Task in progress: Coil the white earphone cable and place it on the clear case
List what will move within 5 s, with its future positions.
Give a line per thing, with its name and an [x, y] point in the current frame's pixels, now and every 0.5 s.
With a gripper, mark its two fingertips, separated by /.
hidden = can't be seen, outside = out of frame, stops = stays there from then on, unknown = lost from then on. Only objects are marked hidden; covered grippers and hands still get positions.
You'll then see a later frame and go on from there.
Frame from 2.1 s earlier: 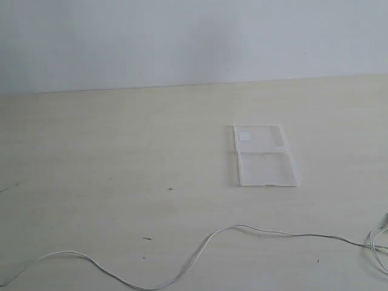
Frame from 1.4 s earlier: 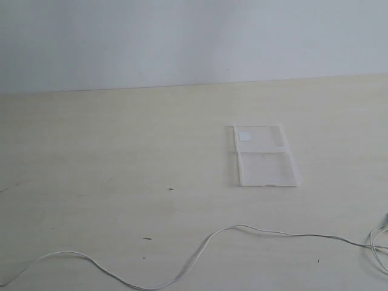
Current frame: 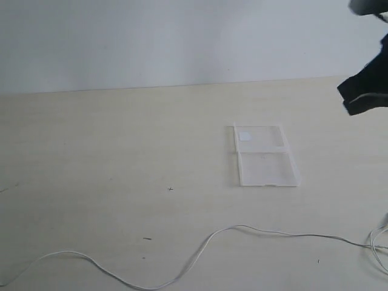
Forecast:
white earphone cable: [218, 247] [218, 247] [218, 247] [218, 247] [218, 247] [218, 245] [218, 246] [218, 247] [218, 247] [216, 238] [210, 216]
robot's right gripper: [348, 109]/[348, 109] [264, 168]/[264, 168] [226, 211]/[225, 203] [227, 240]/[226, 216] [230, 241]/[227, 219] [229, 232]/[229, 232] [226, 191]/[227, 184] [247, 234]/[249, 208] [241, 244]/[245, 219] [245, 231]/[245, 230] [245, 232]/[245, 231]

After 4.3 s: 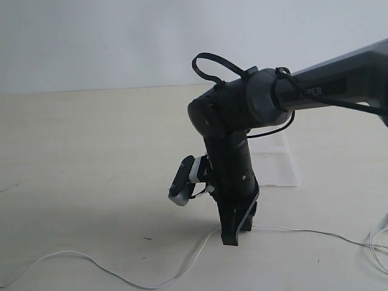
white earphone cable: [218, 246] [212, 225] [207, 204] [217, 174] [252, 132] [269, 102] [258, 98] [246, 102] [235, 105] [237, 116] [243, 119]
robot's left gripper: outside outside outside outside outside outside outside outside outside [20, 61]/[21, 62] [144, 95]/[156, 111]
robot's right gripper: [245, 231]/[245, 229] [245, 231]/[245, 231] [240, 223]/[240, 222] outside outside stops

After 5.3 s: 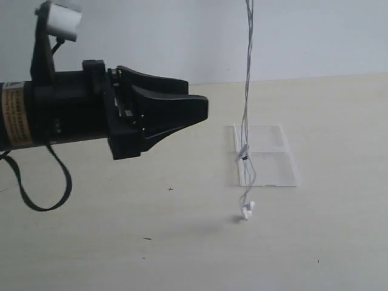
white earphone cable: [246, 112] [246, 119] [237, 124] [203, 124] [195, 120] [129, 98] [79, 91] [27, 140] [17, 146] [22, 145] [25, 133]
robot's left gripper: [191, 90]/[211, 108] [222, 97]/[245, 112] [213, 98]/[236, 109] [227, 101]/[251, 114] [233, 100]/[233, 100] [119, 5]/[120, 6] outside outside outside outside outside
robot's right gripper: outside outside outside outside outside outside [168, 116]/[168, 115] [100, 164]/[122, 143] [105, 176]/[132, 144] [19, 102]/[60, 73] [5, 105]/[47, 83]

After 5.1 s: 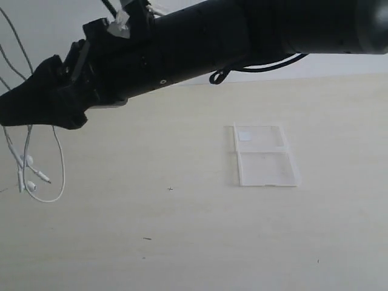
white earphone cable: [27, 127] [32, 127] [29, 125] [32, 124] [50, 122] [76, 119] [96, 94] [129, 81] [152, 91] [176, 111] [256, 108]
robot's left gripper: outside outside outside outside outside outside outside [30, 59]/[30, 59] [76, 92]/[76, 92] [89, 100]/[95, 108] [88, 120]/[96, 130]
robot's right gripper: outside/[37, 88] outside/[25, 93] outside/[23, 92] outside/[21, 95] [20, 108]/[21, 107] [68, 128]/[69, 127] [76, 105]/[77, 104] [107, 66]/[108, 65] [121, 68]/[122, 68] [150, 95]/[150, 94] [265, 64]/[266, 64]

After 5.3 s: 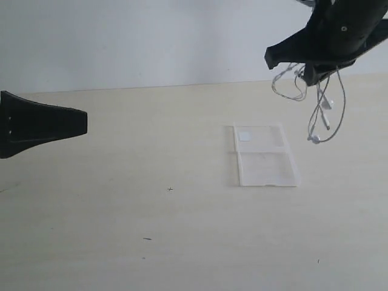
white earphone cable: [312, 97] [256, 87] [252, 102] [262, 122] [267, 142] [266, 150] [264, 149] stops
robot's left gripper: [88, 120]/[90, 122] [89, 135]/[89, 135] [87, 133]/[88, 133] [87, 133]/[87, 133] [85, 141]/[85, 141] [85, 141]/[86, 141] [85, 141]/[85, 141] [80, 136]/[81, 136] stops
robot's right gripper: [308, 81]/[308, 81] [255, 75]/[255, 75] [254, 91]/[254, 91] [273, 119]/[273, 119] [271, 140]/[271, 140] [244, 135]/[275, 135] [251, 100]/[283, 100] [374, 37]/[375, 36] outside stops

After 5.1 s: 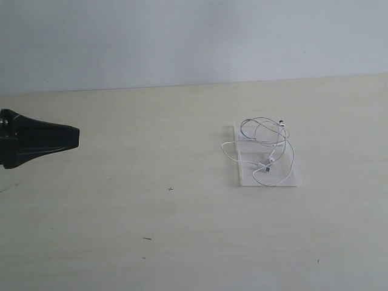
robot's left gripper: [80, 136]/[80, 136] [80, 136]/[80, 136] [80, 136]/[80, 136] [80, 136]/[80, 136] [80, 136]/[80, 136] [80, 136]/[80, 136] outside outside outside outside outside

